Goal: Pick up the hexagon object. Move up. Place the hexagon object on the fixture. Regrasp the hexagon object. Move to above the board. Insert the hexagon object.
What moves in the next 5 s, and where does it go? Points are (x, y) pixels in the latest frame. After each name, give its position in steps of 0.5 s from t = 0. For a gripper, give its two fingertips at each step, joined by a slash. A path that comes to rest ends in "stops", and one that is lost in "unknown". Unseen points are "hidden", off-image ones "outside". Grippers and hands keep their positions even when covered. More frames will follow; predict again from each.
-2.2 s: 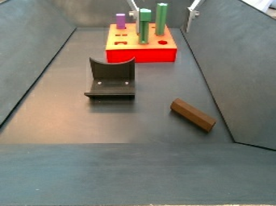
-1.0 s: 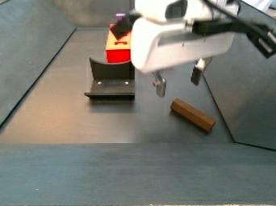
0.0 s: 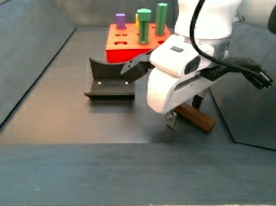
brown hexagonal peg: (193, 115) (192, 116) (192, 113) (193, 109) (195, 102) (198, 90) (204, 75) (205, 51) (188, 29) (162, 13) (139, 3)
gripper: (172, 123)/(194, 108) (179, 119)/(188, 112) (179, 118)/(189, 111) (177, 116)/(186, 109) (180, 104)/(191, 97) (182, 93)/(193, 86) (186, 77)/(198, 71) (192, 57)/(204, 51) (163, 22)/(178, 21) outside/(158, 0) outside

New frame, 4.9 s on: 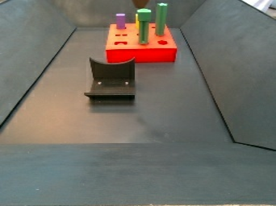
brown hexagonal peg: (141, 0) (129, 14) (116, 20) (111, 21) (113, 40) (113, 62) (112, 73) stops
gripper: outside (120, 14)/(137, 16) (107, 19)/(124, 21) (102, 18)/(119, 19) (105, 32)/(120, 32) (105, 57)/(119, 56) (104, 70)/(118, 70) (94, 64)/(125, 64) (90, 42)/(124, 42) (89, 15)/(124, 14) (90, 7)/(126, 4)

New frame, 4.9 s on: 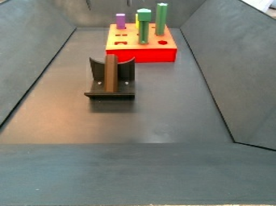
brown hexagonal peg: (111, 73) (111, 73) (111, 73) (111, 73) (111, 73) (111, 73) (111, 73) (111, 73) (111, 73) (113, 69) (117, 54)
gripper: (91, 6)/(126, 4) (90, 8)/(126, 4) (90, 10)/(126, 5) (90, 8)/(128, 5) (90, 6)/(129, 4) (90, 9)/(129, 7) (96, 40)/(131, 37) (98, 62)/(130, 59) (98, 70)/(129, 67) (107, 69)/(120, 68) (110, 51)/(125, 49)

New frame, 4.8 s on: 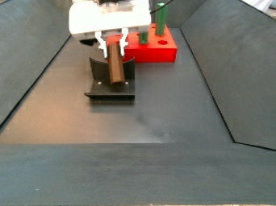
brown hexagonal peg: (116, 63) (120, 39) (123, 13) hidden hidden hidden hidden hidden hidden (166, 3) (163, 12)
gripper: (109, 59)/(123, 58) (112, 37)/(128, 34) (114, 8)/(132, 6) outside outside outside outside outside outside outside (158, 5)/(170, 6)

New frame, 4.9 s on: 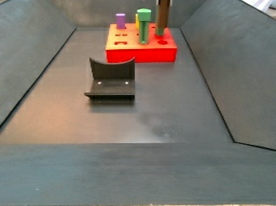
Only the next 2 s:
brown hexagonal peg: (163, 11) (164, 16) (164, 22) (165, 27) (165, 35)
gripper: (158, 4)/(170, 5) (159, 16)/(170, 17) (159, 20)/(170, 21) (159, 22)/(170, 24) (159, 29)/(170, 31)

